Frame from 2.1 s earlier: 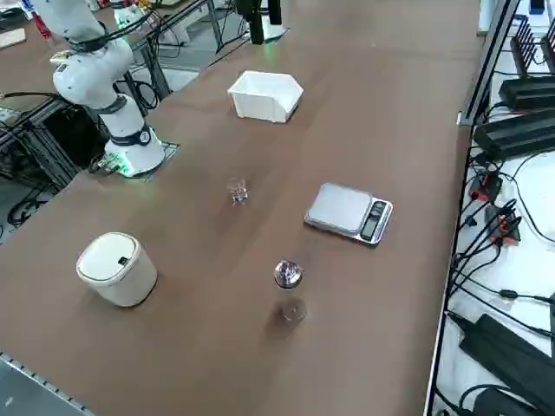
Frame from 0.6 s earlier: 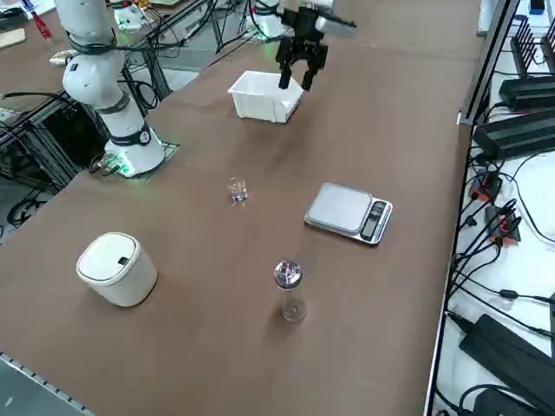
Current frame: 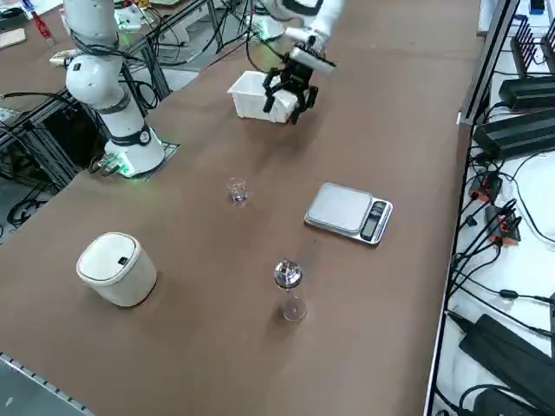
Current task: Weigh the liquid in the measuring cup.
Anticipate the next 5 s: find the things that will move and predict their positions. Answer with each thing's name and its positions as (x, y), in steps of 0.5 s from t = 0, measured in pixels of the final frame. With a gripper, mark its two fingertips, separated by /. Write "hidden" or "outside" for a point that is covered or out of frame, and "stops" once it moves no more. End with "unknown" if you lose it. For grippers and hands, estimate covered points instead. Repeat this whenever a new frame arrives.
small clear measuring cup: (238, 191) (238, 191) (238, 191) (238, 191) (238, 191) (238, 191) (238, 191) (238, 190) (238, 190) (250, 185) (266, 179)
gripper: (265, 113)/(291, 125) (251, 130)/(277, 143) (247, 151)/(272, 162) (244, 169)/(268, 180) (241, 176)/(263, 186) (235, 180)/(256, 192) (229, 184)/(249, 196) (226, 190)/(245, 201) (228, 193)/(242, 202) (233, 193)/(247, 200) (256, 186)/(274, 191)

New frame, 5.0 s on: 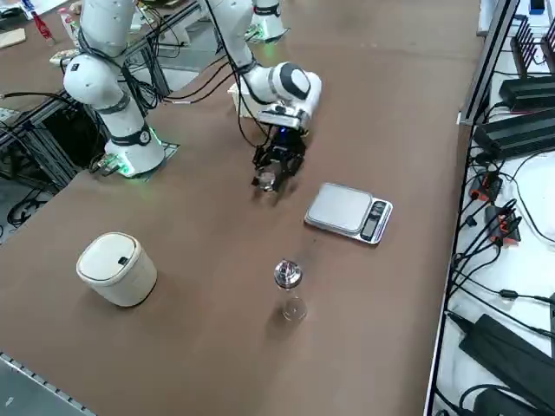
small clear measuring cup: (266, 179) (298, 177) (330, 175) (345, 187) (346, 195) (345, 200) stops
gripper: (256, 186)/(274, 191) (291, 177)/(312, 177) (323, 180)/(345, 178) (336, 197)/(357, 195) (337, 210)/(359, 208) (334, 210)/(361, 207) (332, 198)/(364, 197) (331, 157)/(361, 158) (324, 116)/(350, 117) (308, 98)/(329, 93) (287, 85)/(306, 74)

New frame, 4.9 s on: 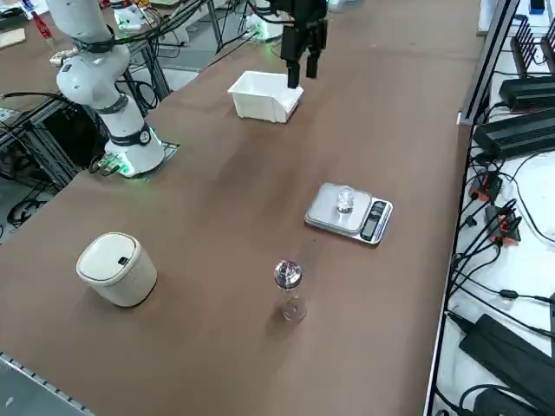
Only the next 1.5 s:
gripper: (292, 89)/(311, 79) (271, 67)/(289, 54) (244, 48)/(263, 30) (237, 40)/(256, 20)

